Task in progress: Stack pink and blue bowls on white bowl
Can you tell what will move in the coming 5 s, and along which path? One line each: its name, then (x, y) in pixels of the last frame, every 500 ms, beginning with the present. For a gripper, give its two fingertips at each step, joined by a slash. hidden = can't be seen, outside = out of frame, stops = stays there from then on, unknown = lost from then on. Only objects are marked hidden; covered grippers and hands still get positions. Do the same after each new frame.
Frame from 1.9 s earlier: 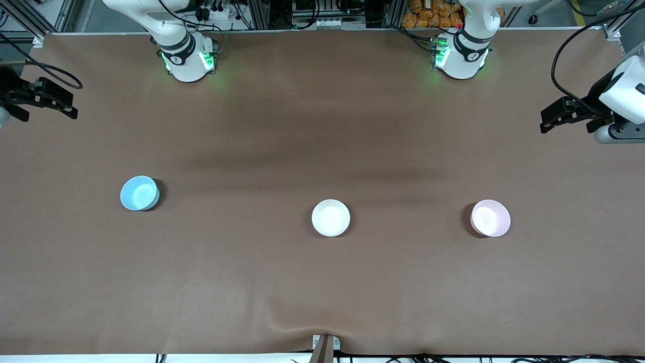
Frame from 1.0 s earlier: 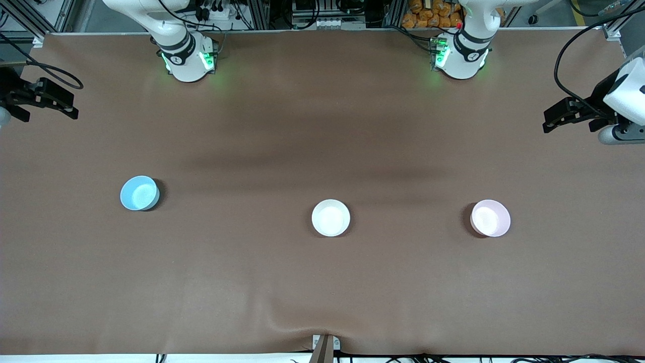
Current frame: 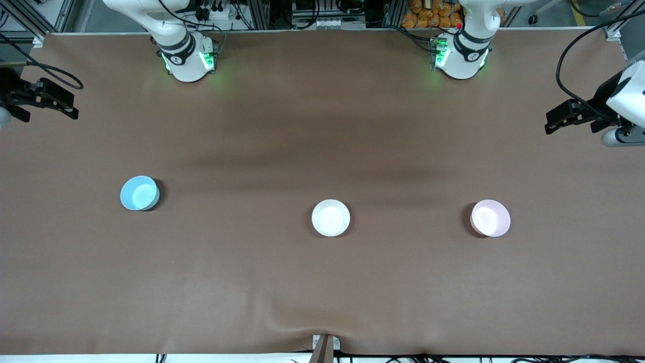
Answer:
robot's left gripper: (548, 131)/(590, 129) (548, 131)/(590, 129) (553, 132)/(594, 129) (555, 131)/(597, 128) (558, 131)/(600, 128) (560, 131)/(602, 128) (558, 137)/(599, 134) (538, 204)/(571, 199) (510, 222)/(538, 218) (495, 219)/(519, 216) (497, 218)/(504, 217)

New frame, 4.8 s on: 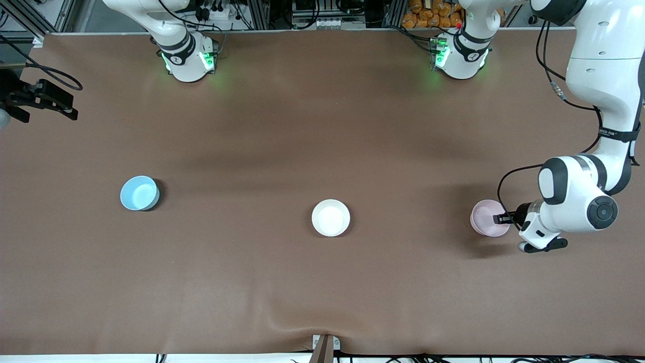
pink bowl: (490, 218) (470, 221) (450, 225) (395, 225) (341, 223) (330, 219) stops
robot's left gripper: (494, 219)/(509, 217) (501, 219)/(501, 219) (475, 227)/(476, 227) (400, 222)/(401, 222) (354, 220)/(355, 219) (345, 216)/(346, 216) (341, 212)/(342, 212) (343, 210)/(346, 209) (347, 212)/(369, 203) (461, 206)/(490, 187) (536, 168)/(572, 154)
robot's right gripper: (30, 118)/(75, 116) (31, 119)/(76, 117) (31, 120)/(76, 117) (31, 120)/(76, 118) (32, 121)/(76, 118) (31, 122)/(75, 119) (31, 122)/(75, 120) (30, 122)/(74, 120) (31, 122)/(74, 121) (44, 143)/(85, 141) (62, 166)/(93, 165)

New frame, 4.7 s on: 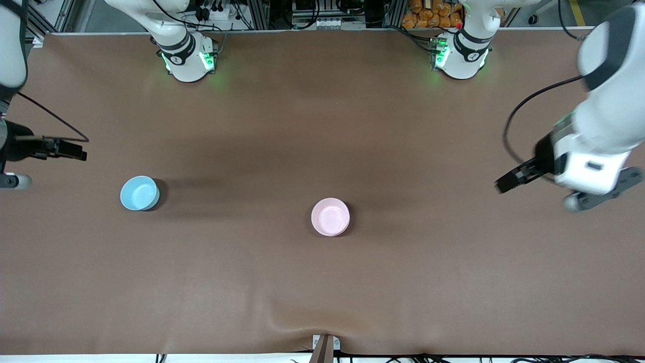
blue bowl: (140, 194) (140, 194) (140, 194) (140, 194) (140, 194) (140, 194) (139, 195) (144, 197) (156, 201) (197, 208) (258, 218)
robot's left gripper: (500, 189)/(533, 172) (549, 151)/(588, 141) (551, 132)/(591, 124) (548, 133)/(587, 124) (547, 133)/(586, 124) (548, 133)/(588, 124) stops
robot's right gripper: (47, 155)/(84, 156) (77, 173)/(105, 170) (105, 181)/(128, 176) (108, 183)/(125, 180) (105, 186)/(121, 184) (107, 192)/(121, 191) (117, 195)/(126, 195) (121, 196)/(122, 196) (122, 196)/(123, 196) (183, 204)/(184, 204) (241, 209)/(241, 209)

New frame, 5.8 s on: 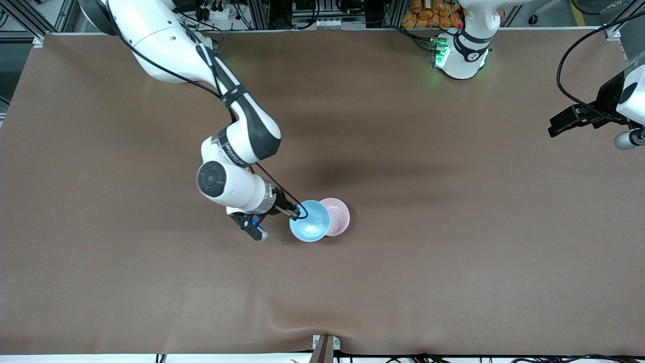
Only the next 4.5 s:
blue bowl: (309, 221) (325, 215) (330, 215) stops
robot's left gripper: (552, 134)/(591, 125) (553, 134)/(593, 125) (552, 134)/(591, 126) (552, 135)/(591, 126) (552, 135)/(591, 126) (552, 134)/(591, 125) (539, 130)/(579, 124) (537, 130)/(577, 123) (529, 128)/(568, 123) (530, 125)/(571, 124)
robot's right gripper: (295, 210)/(296, 210) (312, 203)/(313, 204) (316, 203)/(316, 204) (316, 205)/(318, 208) (303, 195)/(321, 209) (230, 207)/(254, 225) (130, 194)/(154, 211) (51, 148)/(88, 157) (61, 121)/(98, 128) (55, 121)/(94, 127)

